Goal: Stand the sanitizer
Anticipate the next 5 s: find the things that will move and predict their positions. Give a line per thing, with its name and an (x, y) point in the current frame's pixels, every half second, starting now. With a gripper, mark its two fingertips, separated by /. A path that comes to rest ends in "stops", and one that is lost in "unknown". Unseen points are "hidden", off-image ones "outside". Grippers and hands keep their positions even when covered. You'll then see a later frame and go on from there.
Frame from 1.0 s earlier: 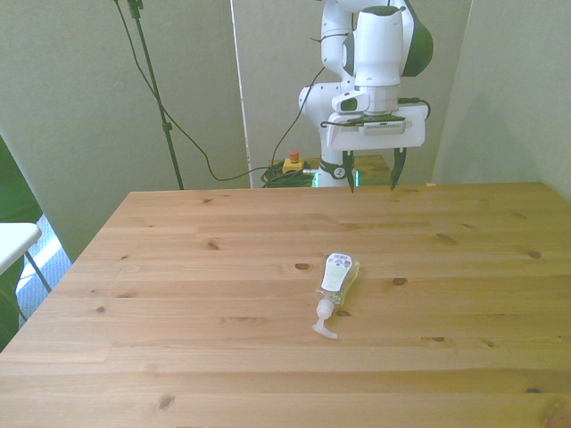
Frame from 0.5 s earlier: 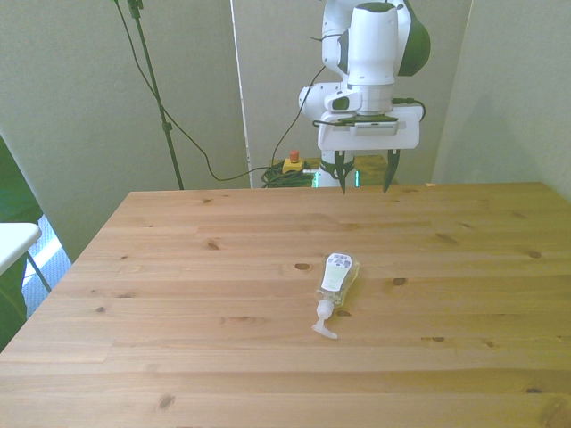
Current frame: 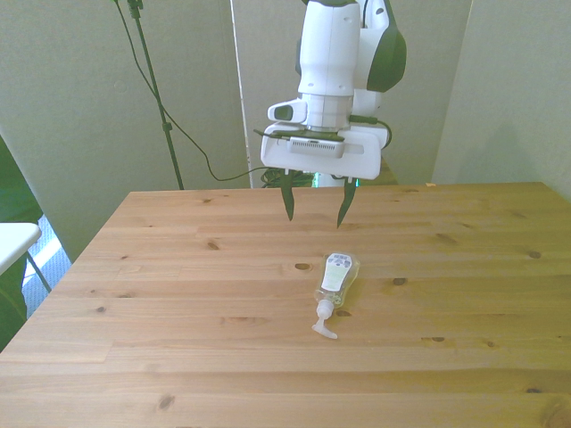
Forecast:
clear sanitizer pump bottle: (335, 289) (335, 289) (335, 289) (335, 289) (334, 289) (330, 286) (327, 279) (312, 264) (293, 248) (273, 248) (263, 257)
robot gripper: (291, 221)/(338, 227) (287, 262)/(335, 273) (290, 294)/(339, 308) (292, 321)/(343, 336) (293, 322)/(324, 331) (299, 321)/(313, 324) (292, 300)/(302, 305) (281, 256)/(288, 262) (269, 219)/(273, 228) (255, 215)/(255, 224) (248, 221)/(247, 231)

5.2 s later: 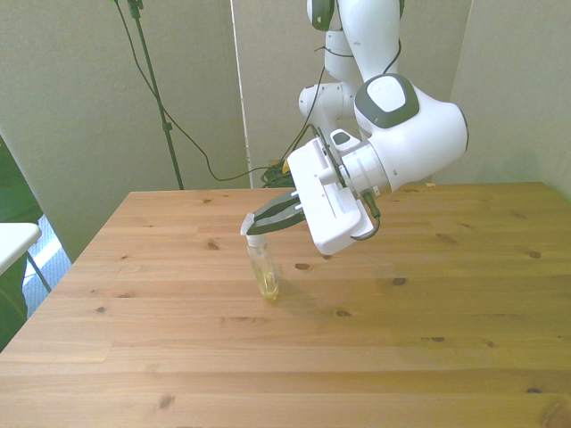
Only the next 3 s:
robot gripper: (248, 224)/(246, 235) (248, 225)/(248, 237) (252, 219)/(256, 238) (251, 207)/(262, 238) (260, 200)/(279, 230) (291, 196)/(323, 218) (309, 193)/(349, 211)

